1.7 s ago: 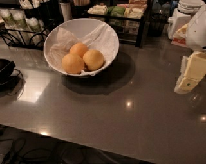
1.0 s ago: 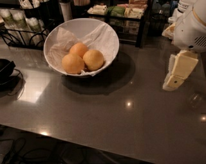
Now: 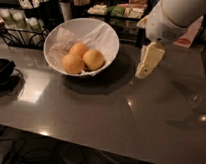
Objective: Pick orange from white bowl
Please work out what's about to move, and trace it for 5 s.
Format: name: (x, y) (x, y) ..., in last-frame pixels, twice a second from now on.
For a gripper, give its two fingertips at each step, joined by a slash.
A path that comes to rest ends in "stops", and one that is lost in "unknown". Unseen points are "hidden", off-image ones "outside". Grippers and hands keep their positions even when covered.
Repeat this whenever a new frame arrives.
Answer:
robot gripper with cream fingers: (138, 77)/(137, 25) (124, 66)/(126, 19) (117, 63)/(120, 18) (112, 64)/(118, 20) (108, 63)/(116, 22) (104, 63)/(113, 24) (99, 64)/(107, 27) (99, 64)/(106, 28) (98, 63)/(105, 29) (95, 63)/(101, 32) (95, 62)/(99, 35)

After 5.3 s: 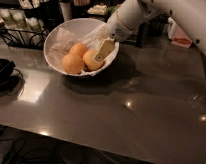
robot gripper with cream fingers: (95, 61)/(98, 37) (95, 63)/(99, 34) (94, 64)/(99, 35) (93, 64)/(97, 38) (92, 66)/(96, 42) (91, 69)/(95, 45) (91, 71)/(95, 49) (91, 71)/(95, 50) (91, 71)/(95, 50) (91, 71)/(94, 50) (90, 69)/(93, 47)

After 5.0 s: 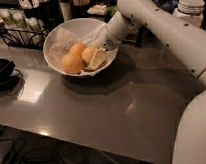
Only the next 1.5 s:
yellowish orange: (92, 57) (91, 50) (93, 43) (95, 38)
robot gripper with cream fingers: (90, 69)/(93, 47) (89, 63)/(93, 41) (91, 57)/(95, 34) (93, 53)/(97, 29)

